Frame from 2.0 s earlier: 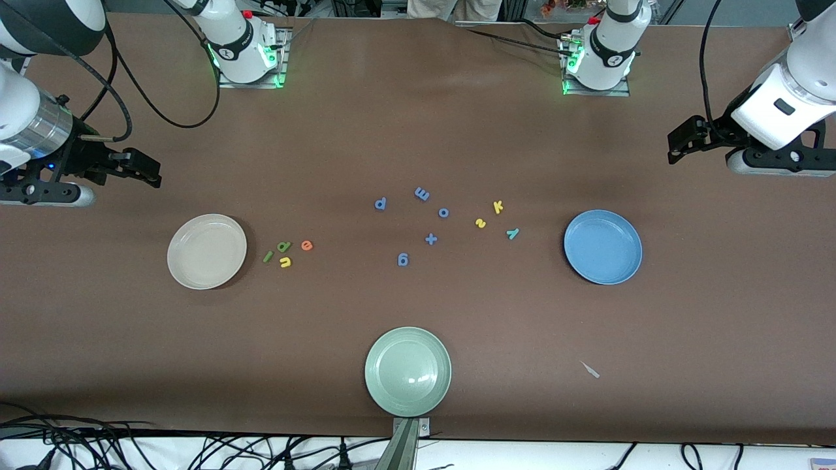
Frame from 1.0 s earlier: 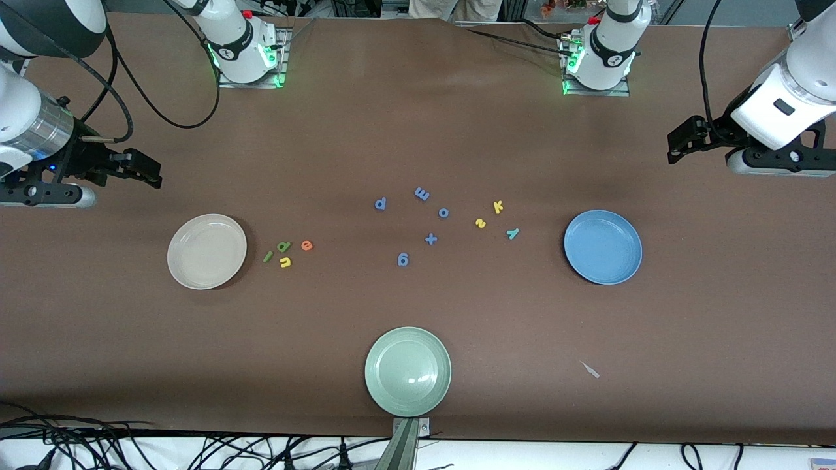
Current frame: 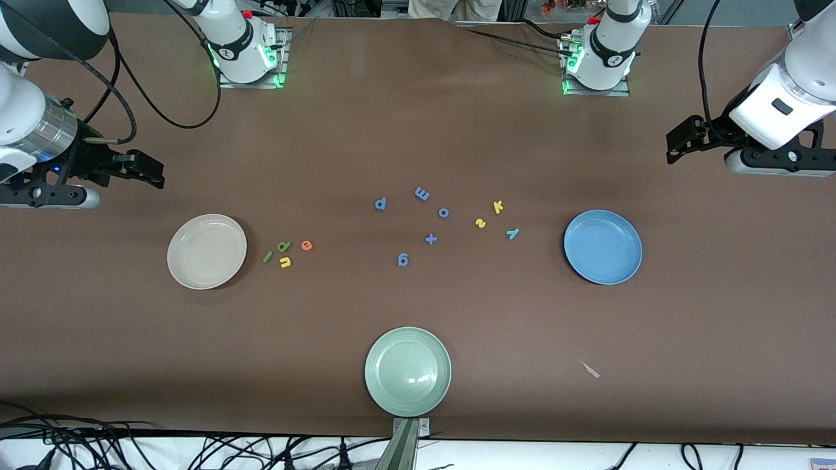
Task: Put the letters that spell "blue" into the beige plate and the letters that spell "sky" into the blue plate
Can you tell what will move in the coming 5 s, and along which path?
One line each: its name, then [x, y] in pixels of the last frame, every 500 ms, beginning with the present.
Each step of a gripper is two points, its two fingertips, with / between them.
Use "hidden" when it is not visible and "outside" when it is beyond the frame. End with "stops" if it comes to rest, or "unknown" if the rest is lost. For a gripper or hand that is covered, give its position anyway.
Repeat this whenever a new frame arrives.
robot's left gripper: [670, 159]/[722, 161] [669, 158]/[721, 161] [670, 159]/[722, 161] [670, 159]/[722, 161] [672, 161]/[724, 163] [666, 160]/[718, 163] [665, 157]/[717, 159] [667, 155]/[719, 157] [669, 155]/[723, 158] [667, 157]/[720, 159] [620, 171]/[669, 178]
robot's right gripper: [110, 183]/[160, 184] [111, 184]/[161, 185] [112, 184]/[161, 185] [112, 184]/[161, 185] [112, 184]/[161, 185] [112, 184]/[162, 185] [112, 184]/[162, 185] [113, 184]/[162, 185] [113, 184]/[162, 185] [120, 187]/[169, 188] [154, 206]/[199, 205]

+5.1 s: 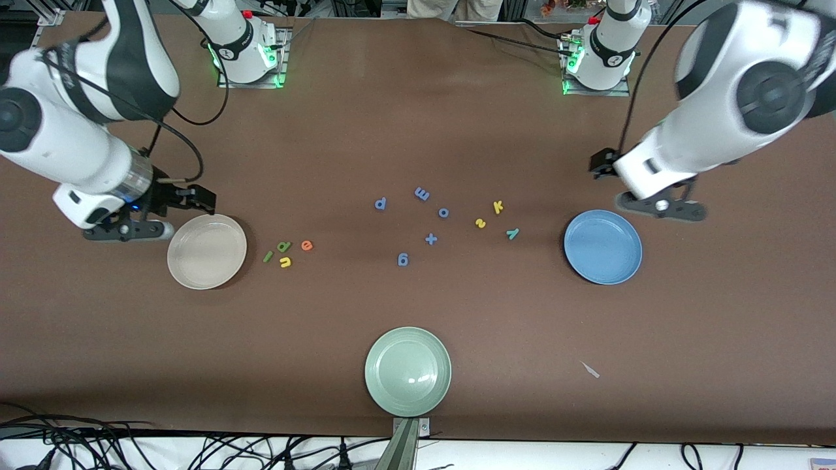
yellow letter k: [498, 206] [498, 206] hidden hidden hidden hidden hidden hidden [585, 249] stops
robot's left gripper: [596, 175]/[642, 183] [517, 207]/[556, 208] [477, 203]/[510, 200] [483, 202]/[510, 201] [489, 206]/[499, 205] [511, 210]/[520, 210] [576, 226]/[586, 227] [584, 237]/[601, 241] [529, 219]/[562, 233] [502, 219]/[529, 239] [497, 222]/[521, 243]
robot's right gripper: [169, 214]/[212, 212] [211, 246]/[250, 243] [228, 260]/[264, 260] [235, 271]/[268, 273] [246, 269]/[275, 273] [253, 264]/[276, 269] [257, 258]/[276, 263] [259, 253]/[275, 257] [263, 254]/[273, 257] [261, 256]/[264, 257] [211, 247]/[215, 247]

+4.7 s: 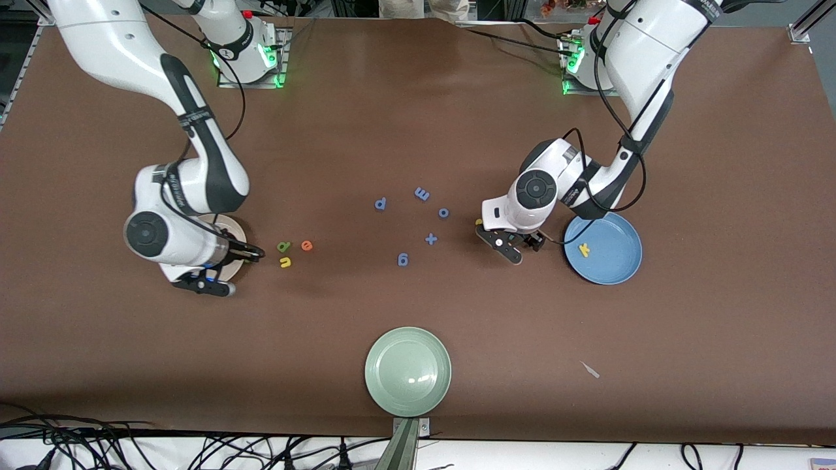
yellow letter u: [285, 262] [285, 262] [285, 262] [285, 262] [285, 262] [285, 262] [285, 262] [285, 262] [265, 264] [241, 259] [221, 255]
robot's left gripper: [501, 222]/[526, 243] [498, 223]/[521, 243] [507, 232]/[516, 240] [542, 240]/[550, 246] [589, 244]/[601, 253] [535, 225]/[568, 242] [474, 212]/[508, 209] [472, 227]/[499, 210] [475, 228]/[496, 212] [478, 226]/[487, 219] [480, 225]/[486, 220]
robot's right gripper: [246, 254]/[249, 255] [210, 243]/[215, 243] [218, 248]/[239, 250] [252, 262]/[274, 262] [268, 264]/[291, 263] [271, 262]/[293, 261] [280, 261]/[296, 260] [282, 262]/[291, 261] [267, 263]/[276, 262] [212, 251]/[224, 250] [213, 247]/[235, 247]

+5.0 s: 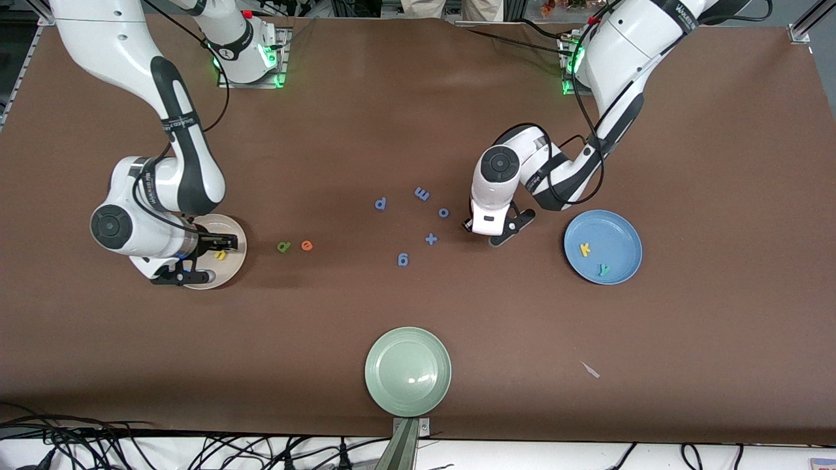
green letter b: [283, 247] hidden hidden hidden hidden hidden [232, 253] [232, 259] hidden hidden [232, 259]
robot's left gripper: [480, 225]/[486, 220] [509, 228]/[517, 225] [558, 232]/[566, 231] [593, 231]/[606, 232] [577, 232]/[616, 235] [591, 230]/[639, 233] [636, 195]/[690, 198] [672, 194]/[724, 195] [684, 183]/[736, 183] stops
robot's right gripper: [212, 247]/[234, 246] [255, 248]/[276, 252] [267, 247]/[287, 252] [275, 244]/[293, 249] [280, 246]/[289, 248] [246, 246]/[256, 247] [212, 242]/[230, 243] [239, 242]/[263, 247] [280, 244]/[302, 251] [294, 244]/[315, 252] [299, 245]/[315, 251]

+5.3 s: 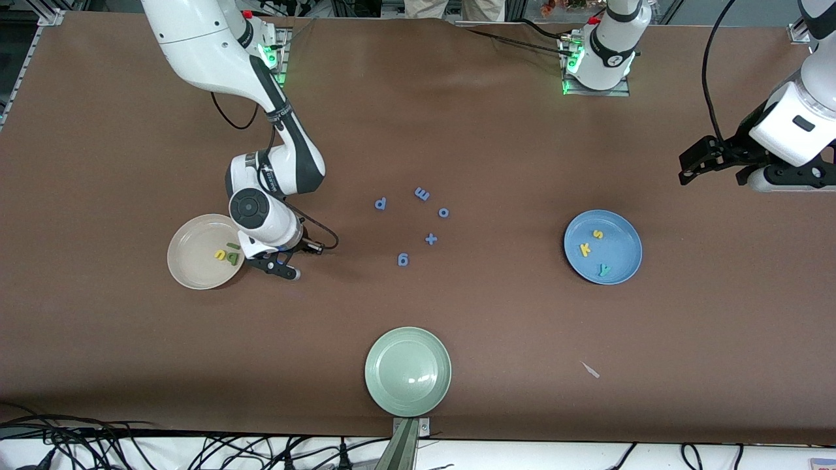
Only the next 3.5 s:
robot's right gripper: [303, 246]/[312, 250] [268, 247]/[279, 249] [193, 239]/[206, 239] [170, 234]/[209, 235] [133, 222]/[179, 223] [116, 220]/[166, 220] [76, 185]/[127, 184] [69, 147]/[120, 146]

